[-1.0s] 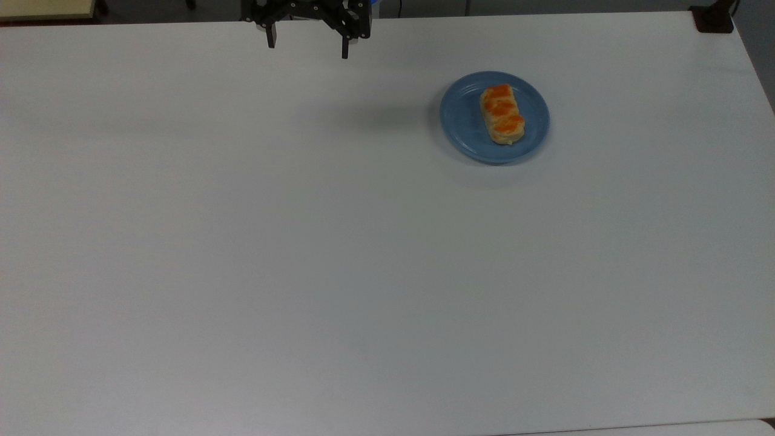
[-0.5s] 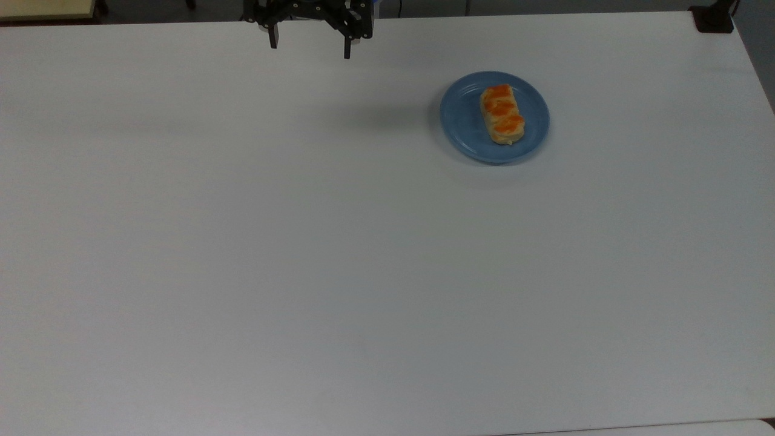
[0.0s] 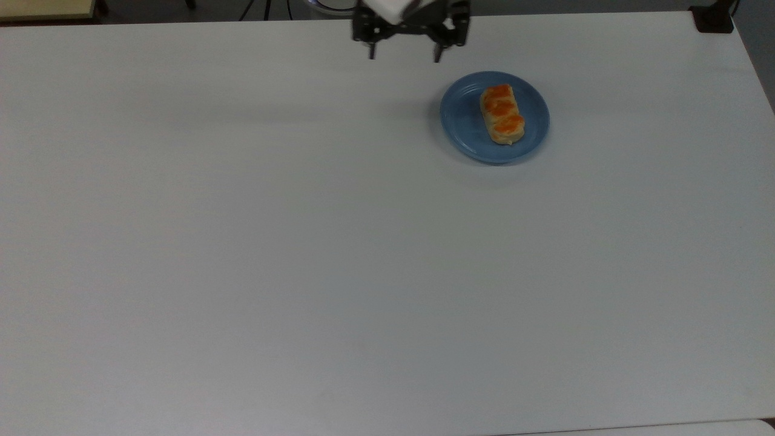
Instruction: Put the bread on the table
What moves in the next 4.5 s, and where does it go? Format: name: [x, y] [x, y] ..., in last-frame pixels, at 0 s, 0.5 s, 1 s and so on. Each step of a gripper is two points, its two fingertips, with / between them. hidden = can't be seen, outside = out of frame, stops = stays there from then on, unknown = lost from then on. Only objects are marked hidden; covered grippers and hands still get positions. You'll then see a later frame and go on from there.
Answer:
golden bread roll: [503, 115] [503, 115] [503, 115] [493, 116] [410, 127] [303, 134] [284, 146] stops
gripper: [374, 55]/[433, 58] [473, 91]/[525, 86] [494, 112]/[536, 110] [500, 115]/[512, 115] [412, 124]/[424, 124] [296, 134]/[311, 134] [260, 149]/[306, 152] [251, 117]/[309, 120] [271, 30]/[338, 32] [266, 17]/[333, 19]

